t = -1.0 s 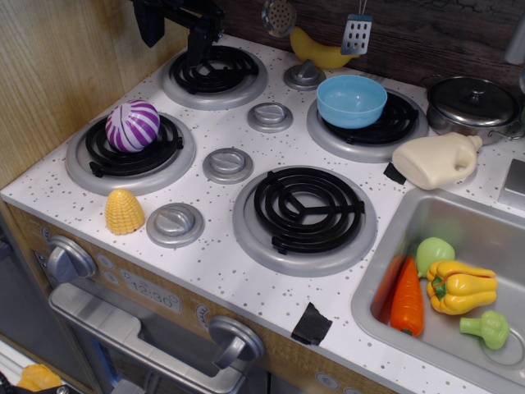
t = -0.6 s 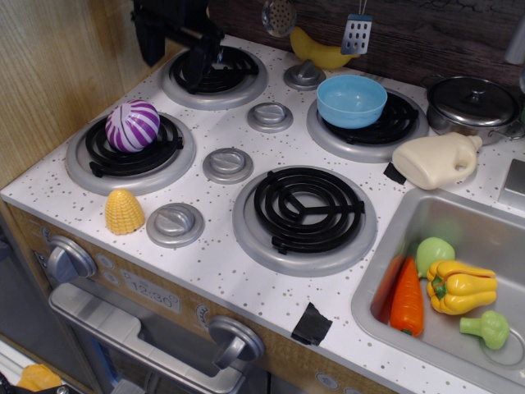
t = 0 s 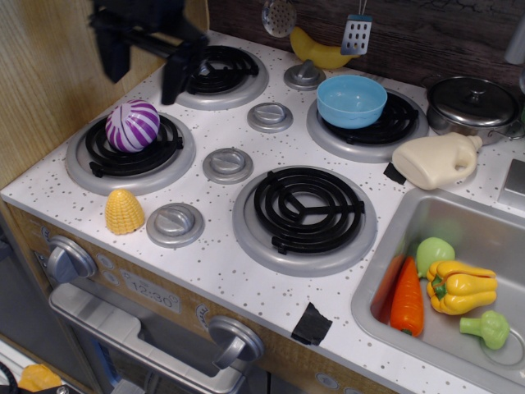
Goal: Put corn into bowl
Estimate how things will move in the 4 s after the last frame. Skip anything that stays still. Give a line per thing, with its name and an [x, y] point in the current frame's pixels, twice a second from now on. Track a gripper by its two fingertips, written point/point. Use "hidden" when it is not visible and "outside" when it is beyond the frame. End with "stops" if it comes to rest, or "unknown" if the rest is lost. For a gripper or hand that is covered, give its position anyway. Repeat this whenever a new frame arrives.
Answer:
yellow toy corn: [124, 213] [124, 213] [124, 213] [123, 213] [124, 195] [162, 133] [229, 105] [298, 92] [346, 85]
black robot gripper: [115, 81]/[167, 103] [90, 149]/[141, 166] [91, 181]/[139, 195] [90, 210]/[135, 224] [95, 202]/[135, 214] [137, 140]/[178, 153] [206, 112]/[246, 124] [276, 100]/[314, 110] [326, 91]/[362, 102]

